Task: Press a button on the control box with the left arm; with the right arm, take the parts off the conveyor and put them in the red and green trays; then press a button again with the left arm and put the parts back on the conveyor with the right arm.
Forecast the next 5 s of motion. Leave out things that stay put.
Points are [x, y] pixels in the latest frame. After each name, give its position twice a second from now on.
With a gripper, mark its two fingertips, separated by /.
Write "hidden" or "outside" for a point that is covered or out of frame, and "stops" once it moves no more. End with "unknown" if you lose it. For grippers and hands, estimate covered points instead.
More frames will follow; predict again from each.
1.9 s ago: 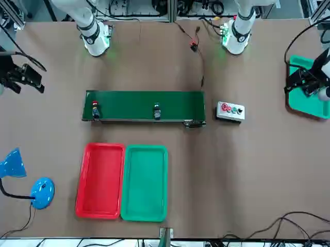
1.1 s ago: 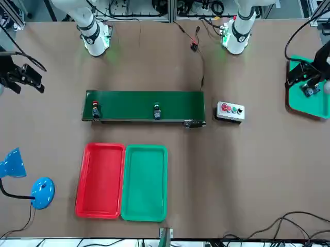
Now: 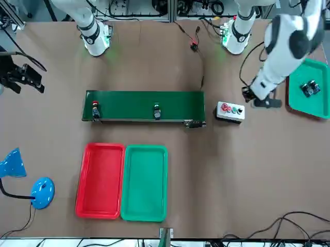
left gripper: [42, 92]/[44, 88] [42, 92]/[44, 88] [42, 92]/[44, 88] [42, 92]/[44, 88] [42, 92]/[44, 88] [42, 92]/[44, 88] [43, 92]/[45, 88] [44, 93]/[45, 89] [48, 97]/[50, 92] [69, 113]/[70, 108] [85, 123]/[86, 117]
right gripper: [245, 99]/[247, 101] [235, 101]/[236, 102] [230, 104]/[232, 105] [230, 105]/[232, 106] [230, 107]/[232, 108] [230, 107]/[232, 108] [233, 108]/[235, 109] [236, 109]/[238, 110] [243, 109]/[245, 110] [267, 104]/[268, 107] [283, 96]/[284, 100]

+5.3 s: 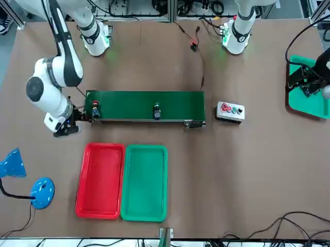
red-capped push button part: [95, 110] [95, 110] [95, 110] [95, 110] [96, 110] [97, 115] [100, 126] [102, 149] [102, 161] [102, 167] [102, 168]
left gripper: [91, 122]/[92, 116] [91, 113]/[97, 108] [92, 114]/[100, 111] [92, 114]/[102, 112] [93, 113]/[101, 112] [95, 118]/[102, 117] [97, 129]/[104, 128] [98, 152]/[106, 153] [98, 163]/[105, 164] [99, 169]/[105, 170] [99, 170]/[108, 172]

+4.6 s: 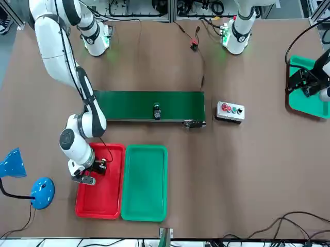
green-capped push button part: [157, 111] [157, 111] [157, 111] [157, 111] [157, 111] [157, 111] [157, 111] [157, 111] [157, 111] [158, 112] [156, 118]
left gripper: [99, 169]/[105, 170] [99, 171]/[109, 173] [102, 165]/[113, 167] [114, 143]/[124, 145] [134, 116]/[144, 117] [148, 104]/[159, 105] [155, 104]/[165, 104] [155, 109]/[166, 108] [155, 111]/[165, 111] [155, 112]/[163, 112] [153, 118]/[160, 119]

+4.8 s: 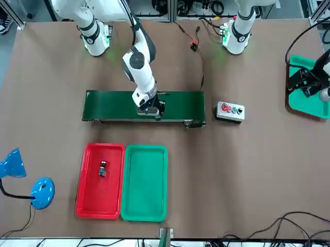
green-capped push button part: [158, 112] [153, 127] [146, 142] [142, 155] [141, 162] [137, 167] [137, 170] [136, 173] stops
left gripper: [155, 113]/[162, 113] [150, 127]/[157, 128] [143, 142]/[151, 144] [139, 154]/[146, 156] [138, 161]/[145, 163] [134, 167]/[141, 168] [134, 170]/[141, 171] [132, 173]/[141, 175] [123, 174]/[133, 177] [102, 169]/[111, 170] [78, 154]/[82, 151]

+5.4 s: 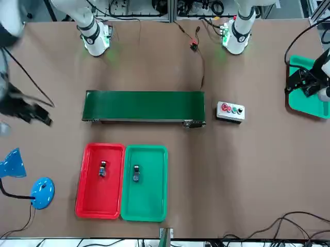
left gripper: [49, 126]/[52, 122] [32, 94]/[34, 90] [32, 97]/[34, 93] [33, 100]/[35, 95] stops
right gripper: [285, 90]/[286, 93] [285, 90]/[286, 93] [278, 94]/[280, 97] [265, 98]/[266, 100] [251, 97]/[253, 99] [240, 97]/[242, 99] [237, 101]/[239, 103] [235, 105]/[237, 106] [234, 106]/[236, 107] [236, 108]/[238, 109] [243, 108]/[245, 110]

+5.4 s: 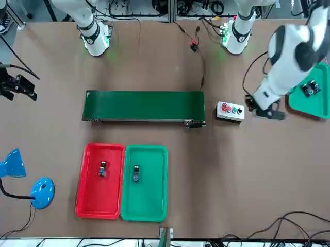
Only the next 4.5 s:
left gripper: [35, 100]/[37, 96] [35, 100]/[37, 96] [36, 100]/[38, 96] [42, 107]/[45, 103] [77, 142]/[79, 137] [96, 165]/[102, 161] [101, 172]/[108, 170] stops
right gripper: [249, 109]/[251, 111] [276, 94]/[278, 97] [286, 79]/[287, 82] [281, 87]/[282, 91] stops

